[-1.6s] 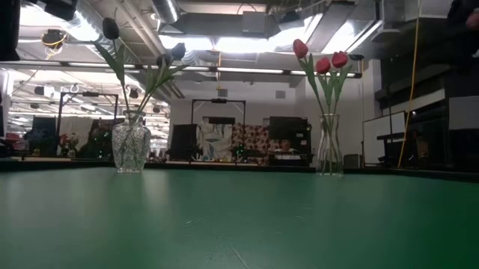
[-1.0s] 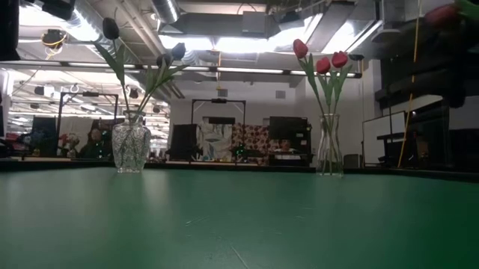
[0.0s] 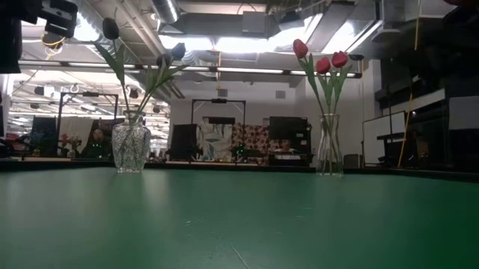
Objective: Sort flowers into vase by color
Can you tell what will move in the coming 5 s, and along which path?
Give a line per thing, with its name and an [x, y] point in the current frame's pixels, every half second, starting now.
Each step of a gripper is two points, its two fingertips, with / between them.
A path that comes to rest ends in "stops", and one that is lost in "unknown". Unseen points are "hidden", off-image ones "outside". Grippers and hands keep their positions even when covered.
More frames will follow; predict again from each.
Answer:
robot's left gripper: outside outside [121, 63]/[112, 53] [122, 64]/[113, 55] [119, 62]/[109, 52] stops
robot's right gripper: [424, 42]/[401, 60] [436, 41]/[408, 58] [435, 42]/[408, 58] [410, 55]/[392, 66] [409, 69]/[391, 79] stops

